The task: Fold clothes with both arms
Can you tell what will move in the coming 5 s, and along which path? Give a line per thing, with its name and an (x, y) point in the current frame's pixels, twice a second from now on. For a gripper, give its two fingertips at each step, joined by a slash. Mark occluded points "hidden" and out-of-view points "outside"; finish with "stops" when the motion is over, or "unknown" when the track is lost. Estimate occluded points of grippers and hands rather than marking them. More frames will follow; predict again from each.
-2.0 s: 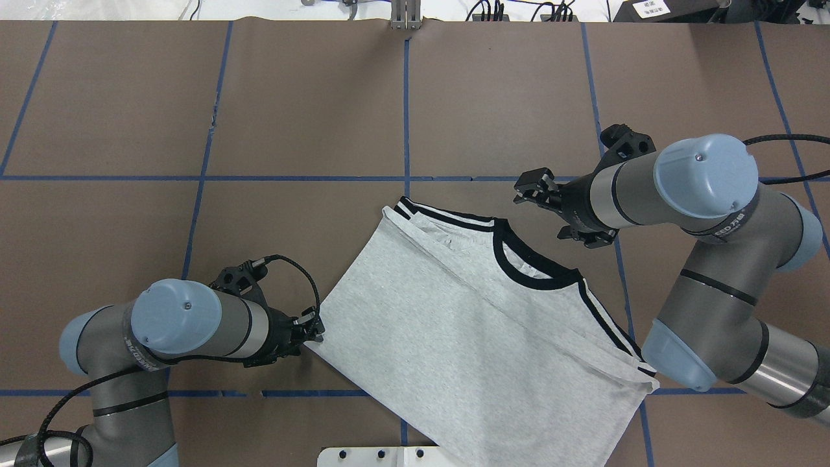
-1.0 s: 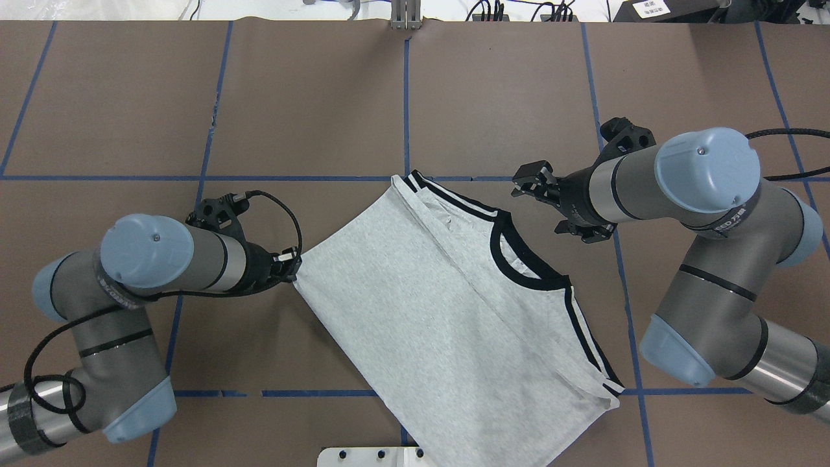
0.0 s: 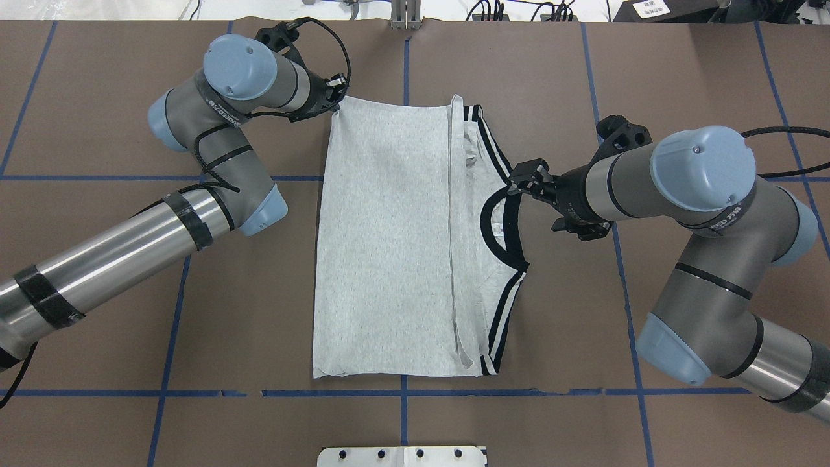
robot's left gripper: (335, 108)/(336, 108) (329, 107)/(339, 102) (299, 118)/(316, 110) (282, 131)/(299, 122) (270, 137)/(289, 128) (271, 136)/(289, 127) stops
robot's right gripper: (513, 191)/(552, 224) (504, 188)/(543, 220) (450, 214)/(495, 237) (430, 264)/(481, 266) (426, 296)/(477, 288) (439, 325)/(489, 314) (447, 340)/(496, 326) (452, 345)/(500, 328) (448, 347)/(496, 331) (459, 351)/(507, 335) (518, 349)/(565, 327)

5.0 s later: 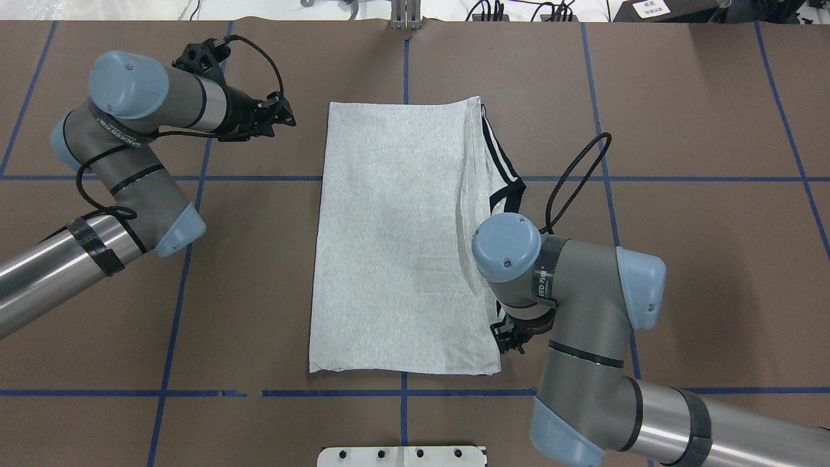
robot's right gripper: (519, 349)/(566, 327) (513, 331)/(560, 309) (470, 274)/(516, 257) (480, 238)/(524, 224) (496, 212)/(542, 201) (450, 235)/(499, 244) (425, 281)/(464, 313) (451, 321)/(488, 358) (455, 336)/(490, 373) (459, 329)/(494, 365) (462, 332)/(482, 353)

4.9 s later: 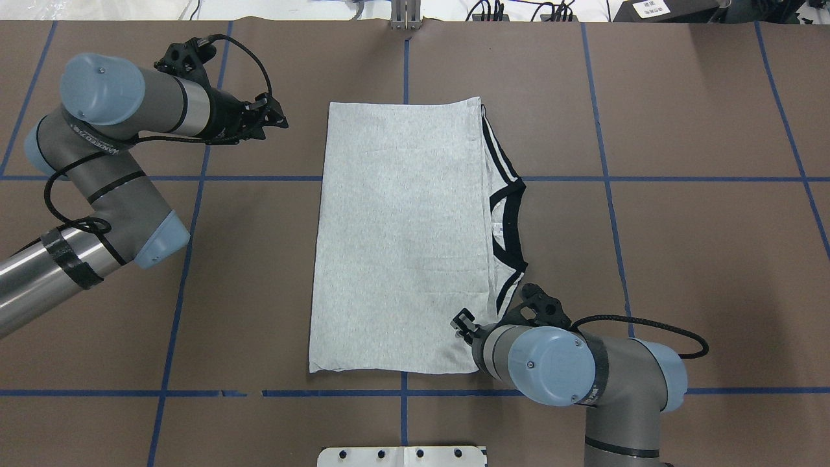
grey T-shirt with black trim: (411, 239) (411, 239) (412, 240) (413, 242) (414, 244) (415, 246) (415, 246) (415, 246) (415, 246) (415, 246) (412, 261)
robot's left gripper: (265, 134)/(286, 124) (265, 134)/(286, 123) (275, 168)/(296, 153) (292, 283)/(312, 262) (301, 362)/(324, 339) (306, 390)/(330, 367) (306, 392)/(329, 369) (305, 392)/(328, 370) (308, 388)/(325, 372) (317, 372)/(318, 371) (326, 380)/(327, 379)
robot's right gripper: (460, 329)/(487, 357) (468, 340)/(471, 344) (468, 341)/(471, 344) (469, 346)/(472, 349) stops

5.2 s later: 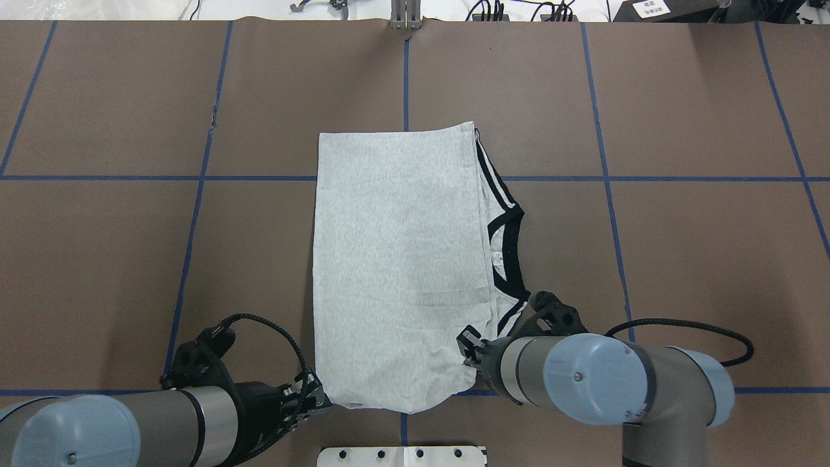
grey T-shirt with black trim: (411, 267) (410, 253) (409, 239) (409, 225) (409, 224) (409, 223) (409, 221) (408, 215) stops
robot's left gripper: (327, 397)/(328, 397) (323, 393)/(324, 393) (325, 300)/(326, 299) (315, 241)/(316, 240) (317, 216)/(318, 216) (307, 194)/(307, 194) (307, 181)/(307, 181) (287, 158)/(303, 148) (273, 136)/(301, 117) (260, 123)/(292, 111) (155, 77)/(190, 81)
robot's right gripper: (469, 359)/(472, 362) (480, 353)/(484, 357) (478, 262)/(480, 266) (471, 212)/(474, 216) (463, 199)/(466, 203) (454, 178)/(456, 181) (448, 166)/(450, 170) (448, 133)/(461, 151) (470, 77)/(501, 114) (492, 96)/(528, 125) (601, 118)/(644, 126)

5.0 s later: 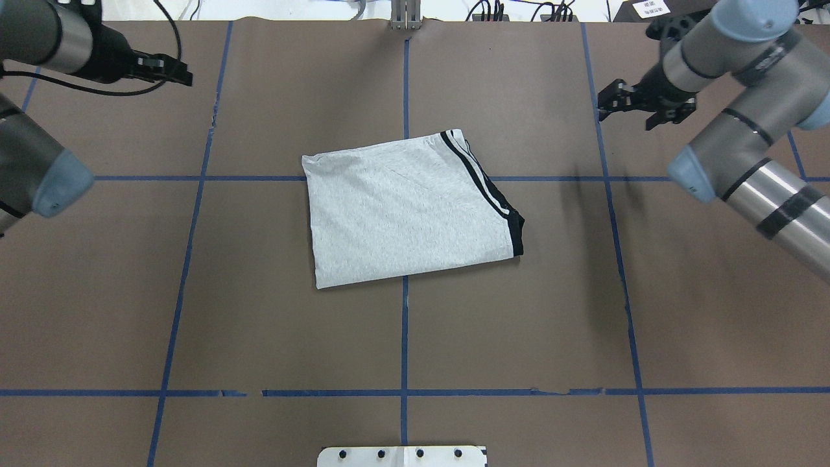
robot's left gripper: (151, 75)/(186, 80) (3, 29)/(52, 51) outside outside outside outside outside outside outside outside outside
robot's right gripper: (605, 117)/(649, 126) (745, 128)/(788, 132) (827, 151)/outside outside outside outside outside stops

